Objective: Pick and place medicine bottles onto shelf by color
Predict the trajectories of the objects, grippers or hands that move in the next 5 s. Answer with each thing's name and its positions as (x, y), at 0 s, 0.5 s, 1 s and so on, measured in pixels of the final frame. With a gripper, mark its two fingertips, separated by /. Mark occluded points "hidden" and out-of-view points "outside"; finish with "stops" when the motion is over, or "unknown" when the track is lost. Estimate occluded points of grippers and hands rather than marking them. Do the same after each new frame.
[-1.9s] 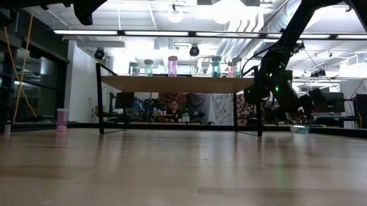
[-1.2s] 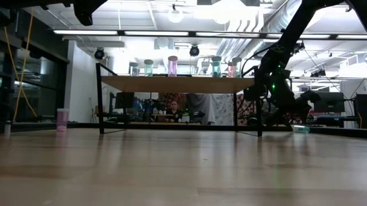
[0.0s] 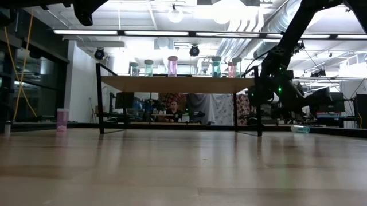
robot's right gripper: (303, 121)/(316, 117) (307, 125)/(320, 123) (303, 125)/(316, 121) (300, 126)/(313, 121) (298, 127)/(310, 122) (288, 118)/(301, 116) (292, 118)/(305, 116) (297, 119)/(310, 119) (298, 124)/(311, 121) (296, 125)/(308, 121) (281, 124)/(292, 120)

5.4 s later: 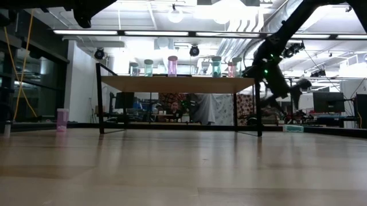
green medicine bottle with white cap: (293, 129) (293, 129) (286, 129) (284, 129) (282, 129) (282, 129) (283, 129) (284, 129) (283, 124) (276, 108) (229, 58)
robot's right gripper: (285, 114)/(296, 110) (292, 122)/(302, 116) (293, 128)/(302, 121) (294, 117)/(303, 110) (271, 117)/(282, 116) (276, 128)/(288, 126) (277, 130)/(288, 128) (276, 131)/(287, 129) (279, 130)/(284, 129) (272, 110)/(277, 109) (225, 55)/(228, 56)

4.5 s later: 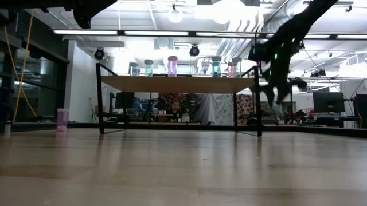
green medicine bottle with white cap: (276, 108) (229, 58) (201, 65) (190, 32) (179, 4) (167, 5) (163, 4) (162, 1) hidden hidden (159, 1)
robot's left gripper: outside outside outside outside outside outside (164, 4)/outside (166, 2)/outside outside outside outside
robot's right gripper: (272, 110)/(277, 109) (225, 55)/(228, 56) (194, 58)/(197, 61) (188, 36)/(189, 39) outside outside outside outside outside outside outside

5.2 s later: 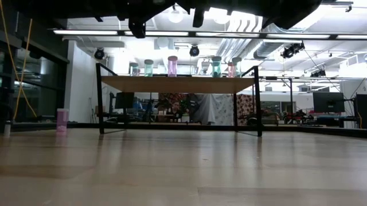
green medicine bottle with white cap: (159, 1) (158, 2) (157, 4) (150, 16) (142, 30) (134, 44) (139, 33) (148, 36) (147, 49) (139, 65) (136, 67)
wooden shelf with black frame: (179, 94) (179, 94) (179, 94) (180, 94) (181, 94) (182, 94) stops
robot's left gripper: (175, 1)/outside (174, 1)/outside (172, 3)/outside (168, 11)/(168, 6) (146, 34)/(147, 31) (140, 61)/(143, 59) (147, 48)/(151, 46) (167, 42)/(171, 40) (158, 56)/(163, 55) (151, 68)/(156, 68) (152, 70)/(158, 70)
robot's right gripper: outside outside outside outside/(162, 4) outside/(176, 2) outside/(177, 4) stops

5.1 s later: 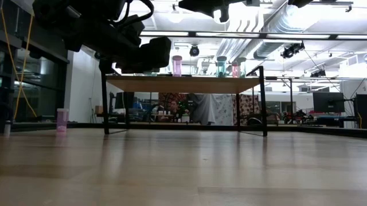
green medicine bottle with white cap: (136, 67) (131, 110) (119, 136) (119, 136) (120, 136) (120, 136) (120, 136) (119, 136) (119, 137) (118, 122) (115, 63)
robot's left gripper: (151, 70)/(158, 70) (150, 71)/(160, 70) (152, 64)/(164, 63) (149, 19)/(155, 17) (114, 51)/(98, 42) (122, 110)/(95, 119) (140, 136)/(106, 149) (129, 145)/(100, 155) (128, 147)/(107, 154) (130, 132)/(113, 138) (133, 45)/(121, 45)
robot's right gripper: outside/(178, 4) outside/(178, 4) outside/(178, 4) outside outside outside stops

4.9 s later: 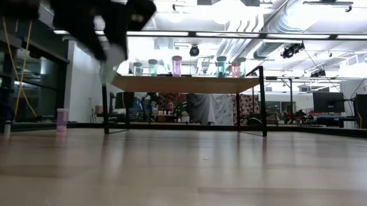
green medicine bottle with white cap: (112, 64) (126, 58) (140, 51) (144, 58) (144, 63) (146, 65) stops
robot's left gripper: (124, 70)/(109, 72) (157, 3)/outside (141, 34)/(144, 29) (146, 52)/(152, 50) (144, 56)/(150, 55) (147, 56)/(153, 55) (145, 57)/(155, 55) (144, 52)/(155, 49) (143, 39)/(155, 35) outside outside

